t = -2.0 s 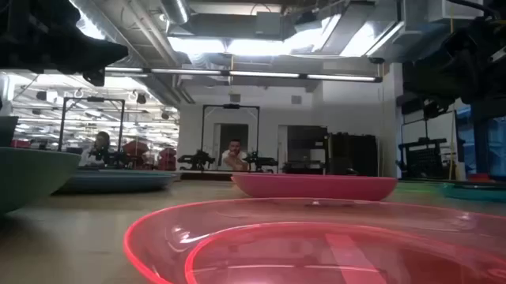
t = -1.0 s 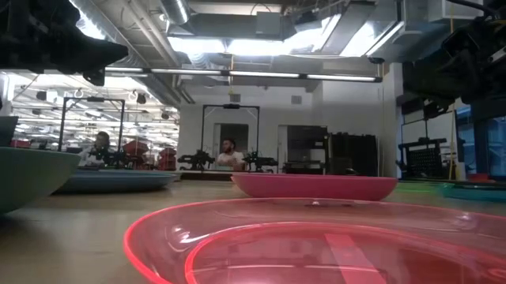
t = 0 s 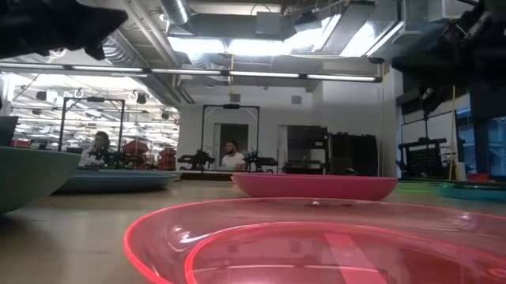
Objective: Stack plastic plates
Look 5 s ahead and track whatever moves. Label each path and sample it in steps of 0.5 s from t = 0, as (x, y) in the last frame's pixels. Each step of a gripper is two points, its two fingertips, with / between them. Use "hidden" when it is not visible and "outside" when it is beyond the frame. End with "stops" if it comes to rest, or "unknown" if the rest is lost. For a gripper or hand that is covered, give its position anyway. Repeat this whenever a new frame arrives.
green plate: (20, 178) (20, 178) (20, 178) (20, 178) (20, 178) (20, 178) (15, 126) (55, 73) (77, 108) (74, 134) (70, 160)
robot's left gripper: (127, 16)/(127, 16) (144, 40)/(144, 40) (145, 20)/(134, 8) (99, 71)/(82, 56) (44, 142)/(17, 134) (10, 181)/outside outside (93, 84)/(92, 82) (102, 86)/(102, 86) (95, 117)/(95, 117) (95, 121)/(95, 121)
robot's right gripper: (395, 59)/(394, 60) (340, 80)/(340, 81) (284, 65)/(284, 66) (296, 14)/(295, 16) (300, 14)/(299, 16) (300, 12)/(299, 14) (299, 11)/(298, 12) (295, 15)/(294, 17) (293, 19)/(293, 20) stops

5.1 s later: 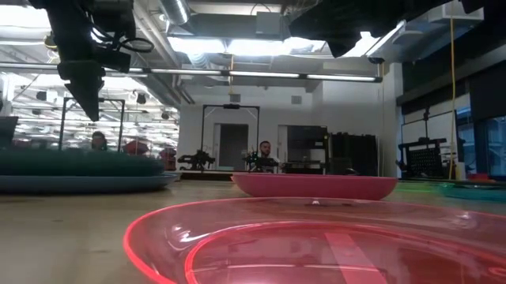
opaque pink plate: (315, 186) (315, 186) (315, 186) (317, 186) (323, 187) (335, 184) (301, 167) (284, 161) (264, 150) (218, 123) (139, 87)
robot's left gripper: (95, 121)/(95, 121) (147, 97)/(147, 93) (198, 105)/(197, 100) (221, 129)/(223, 126) (220, 130)/(222, 127) (215, 136)/(217, 133) (227, 129)/(231, 121) (238, 151)/(244, 147) (243, 147)/(244, 146) (220, 118)/(220, 118) (143, 72)/(143, 71)
robot's right gripper: (294, 21)/(293, 22) (300, 60)/(300, 62) (329, 133)/(337, 134) (357, 160)/(366, 160) (362, 183)/(367, 181) (347, 169)/(347, 169) (322, 137)/(322, 137) (312, 129)/(312, 129) (308, 126)/(310, 126) (322, 69)/(328, 74) (325, 65)/(330, 70)

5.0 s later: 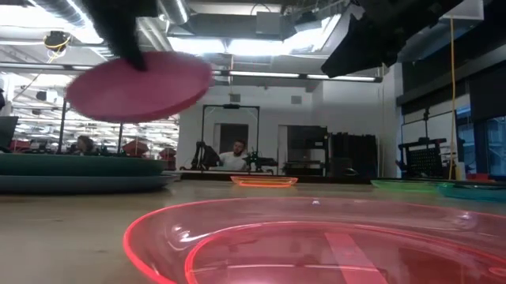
opaque pink plate: (139, 87) (77, 131) (70, 145) hidden hidden hidden hidden hidden hidden hidden hidden
small whitish plate: (145, 177) (145, 177) (145, 177) (145, 177) (145, 177) (145, 177) (150, 176) (158, 158) (139, 132) (103, 106) (81, 140)
robot's left gripper: (143, 72)/(143, 71) (99, 114)/(99, 114) (96, 127)/(94, 127) (153, 104)/(154, 104) (178, 143)/(181, 144) (179, 167)/(185, 168) (176, 180)/(180, 181) (175, 166)/(176, 166) (153, 115)/(154, 115) (103, 95)/(103, 95) (70, 143)/(69, 143)
robot's right gripper: (325, 65)/(330, 70) (319, 72)/(326, 76) (319, 74)/(325, 77) (310, 72)/(318, 75) (302, 85)/(310, 85) (299, 81)/(306, 79) (297, 75)/(304, 74) (297, 76)/(304, 75) (296, 77)/(302, 75) (292, 76)/(297, 76) (291, 75)/(297, 76)

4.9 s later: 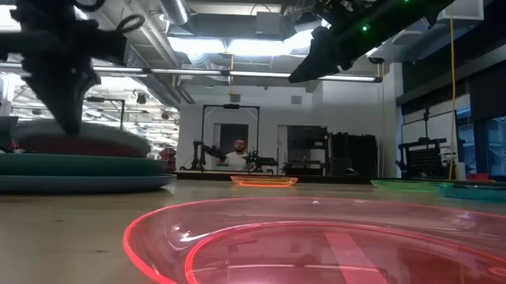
translucent pink plate: (336, 251) (336, 251) (336, 251) (336, 251) (349, 249) (381, 245) (391, 160) (320, 187) (294, 196) (288, 198) (288, 198)
robot's left gripper: (74, 135)/(73, 135) (69, 149)/(65, 149) (148, 92)/(142, 84) (170, 88)/(165, 79) (177, 81)/(173, 72) (183, 77)/(180, 69) (184, 77)/(181, 69) (188, 75)/(186, 68) (212, 104)/(209, 100) (221, 153)/(220, 151) (223, 155)/(226, 152)
robot's right gripper: (292, 76)/(297, 76) (291, 75)/(297, 76) (300, 83)/(300, 90) (351, 117)/(339, 132) (380, 192)/(365, 204) (364, 208)/(353, 215) (351, 202)/(349, 203) (313, 171)/(313, 171) (298, 167)/(298, 167) (298, 170)/(302, 169) (307, 177)/(312, 178)

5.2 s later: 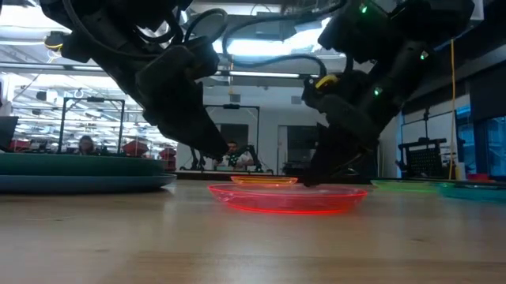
translucent pink plate: (288, 198) (289, 191) (292, 189) (296, 191) (298, 184) (299, 179) (300, 174) (278, 164) (265, 158) (253, 149) (194, 113)
robot's left gripper: (223, 155)/(226, 152) (227, 151)/(229, 147) (229, 145)/(231, 143) (227, 127)/(229, 122) (228, 134)/(231, 130) (241, 119)/(243, 109) (240, 118)/(242, 109) (233, 131)/(236, 123) (231, 132)/(233, 126) (231, 132)/(231, 131) (172, 90)/(172, 89)
robot's right gripper: (307, 180)/(313, 181) (309, 196)/(313, 196) (309, 193)/(310, 192) (311, 179)/(311, 179) (315, 161)/(315, 161) (315, 154)/(315, 154) (314, 147)/(314, 147) (292, 128)/(292, 128) (285, 118)/(285, 118) (283, 108)/(286, 109) (330, 54)/(332, 58)

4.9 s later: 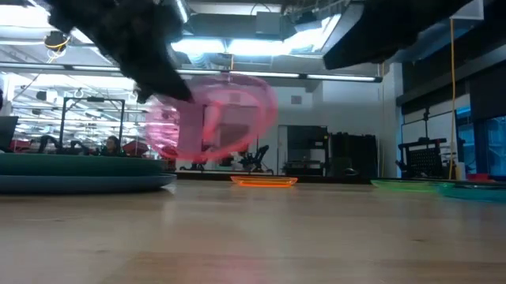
translucent pink plate: (211, 118) (132, 107) (89, 136) hidden hidden hidden hidden hidden hidden hidden hidden
robot's left gripper: (191, 98)/(191, 97) (116, 90)/(116, 90) (87, 117)/(88, 117) (93, 110)/(95, 109) (169, 77)/(170, 72) (212, 116)/(212, 113) (241, 143)/(242, 145) (242, 168)/(242, 171) (240, 183)/(238, 186) stops
robot's right gripper: (326, 54)/(328, 60) (330, 55)/(332, 60) (331, 57)/(333, 62) (331, 58)/(333, 63) (331, 62)/(333, 66) (332, 64)/(334, 68) (332, 64)/(334, 68) (330, 68)/(333, 71) (316, 105)/(320, 105) stops

